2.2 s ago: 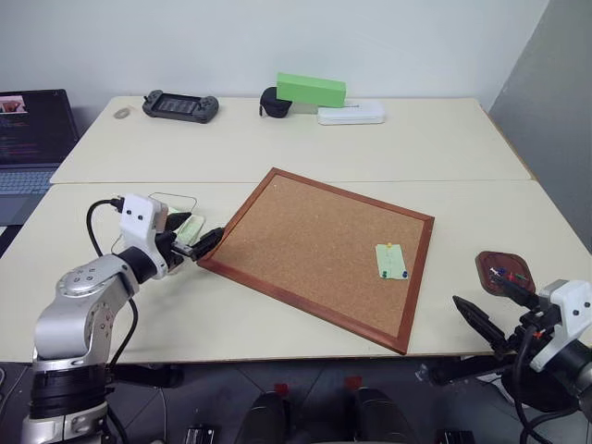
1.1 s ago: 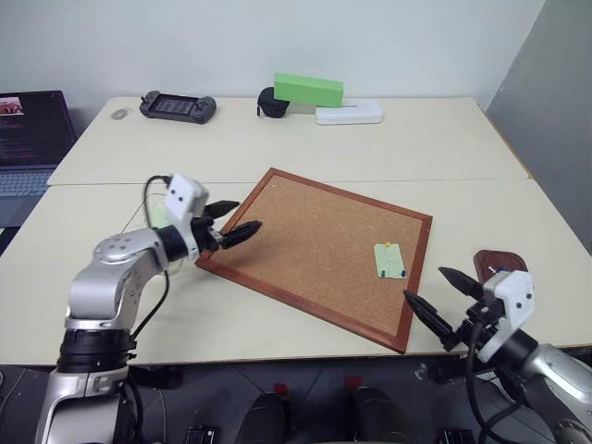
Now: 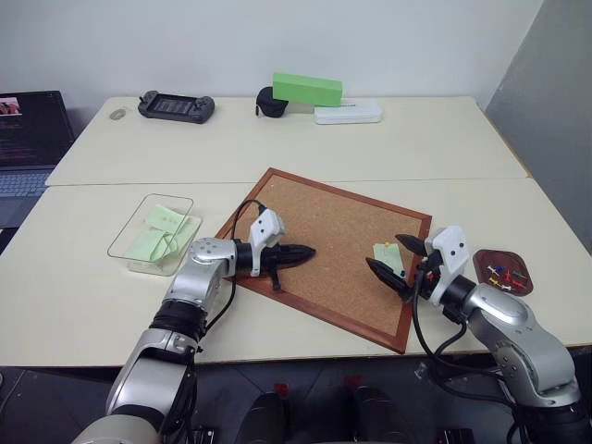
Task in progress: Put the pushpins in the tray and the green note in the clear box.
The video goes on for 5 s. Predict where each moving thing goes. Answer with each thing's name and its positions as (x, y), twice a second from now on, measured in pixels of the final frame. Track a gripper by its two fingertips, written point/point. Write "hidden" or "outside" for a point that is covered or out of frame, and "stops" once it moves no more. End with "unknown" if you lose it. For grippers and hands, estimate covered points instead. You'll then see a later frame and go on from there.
left gripper: (314, 249)/(315, 252) (316, 253)/(317, 254) (314, 254)/(315, 256) (312, 256)/(313, 258) (311, 256)/(312, 258) stops
right gripper: (365, 258)/(395, 235) (365, 250)/(393, 236) (372, 246)/(386, 239) (378, 244)/(384, 240) (380, 239)/(383, 236) (393, 234)/(396, 231) (453, 239)/(456, 237) (492, 261)/(495, 259) (491, 264)/(495, 261) (484, 260)/(494, 255) (476, 253)/(492, 253)

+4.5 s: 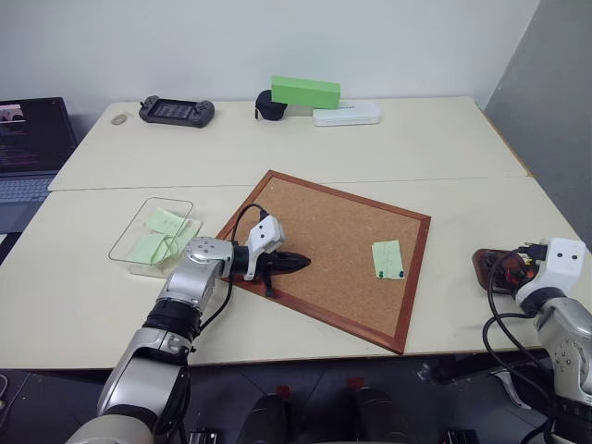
right gripper: (484, 260)/(494, 255) (476, 253)/(492, 253) (474, 246)/(490, 251) (439, 270)/(464, 257) (401, 284)/(428, 259) (389, 277)/(406, 261) (393, 273)/(398, 267) (398, 264)/(399, 262) (437, 251)/(440, 249) (498, 252)/(501, 250) (500, 261)/(506, 259)

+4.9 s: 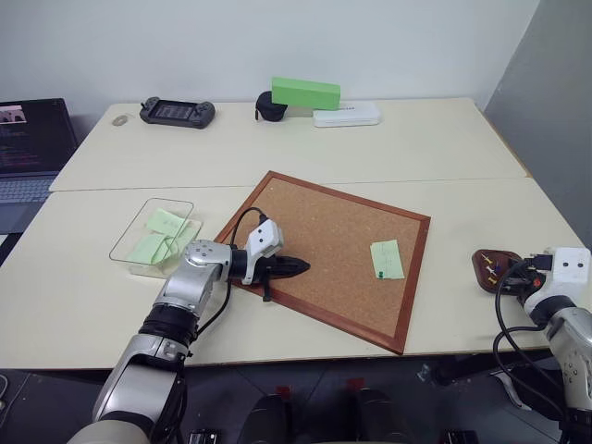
green pushpin: (381, 274) (381, 274) (381, 274) (381, 274) (381, 274) (381, 274) hidden hidden (385, 260) (363, 256) (351, 255)
green paper note: (388, 260) (388, 260) (388, 260) (388, 260) (388, 260) (388, 260) (388, 256) (390, 245) (393, 241) (369, 234) (357, 233)
left gripper: (310, 265)/(311, 267) (310, 266)/(311, 268) (310, 266)/(311, 268) (310, 266)/(311, 268) (310, 267)/(311, 268) (309, 267)/(310, 269) (309, 267)/(310, 269) (313, 260)/(313, 261) (331, 234)/(329, 229) (346, 239)/(350, 235) (352, 241)/(356, 237)
right gripper: (508, 261)/(513, 259) (470, 262)/(476, 258) (432, 263)/(439, 258) (392, 265)/(400, 256) (374, 277)/(384, 263) (371, 275)/(378, 267) (373, 270)/(375, 267) (375, 259)/(377, 257) (379, 260)/(381, 257) (357, 257)/(358, 253) (344, 256)/(346, 253)

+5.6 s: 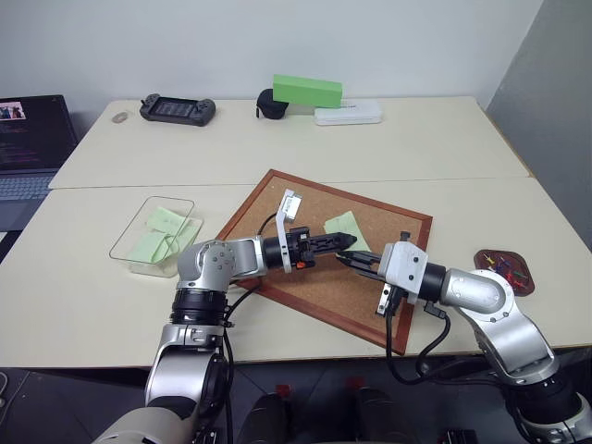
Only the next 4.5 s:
green paper note: (348, 235) (351, 243) (354, 252) (360, 266) (367, 279) (366, 278) (362, 271) (332, 235) (239, 193) (157, 191)
left gripper: (354, 241)/(357, 239) (359, 247)/(362, 246) (365, 255)/(367, 255) (372, 268)/(374, 269) (377, 281)/(379, 282) (376, 280)/(378, 281) (373, 272)/(375, 273) (343, 235)/(345, 236) (245, 190)/(248, 190) (158, 187)/(161, 187)
right gripper: (335, 256)/(337, 253) (384, 256)/(386, 252) (446, 255)/(448, 252) (498, 257)/(501, 254) (501, 258)/(509, 257) (500, 252)/(523, 254) (485, 244)/(519, 244) (430, 245)/(464, 230) (356, 253)/(381, 217) (333, 252)/(354, 212)

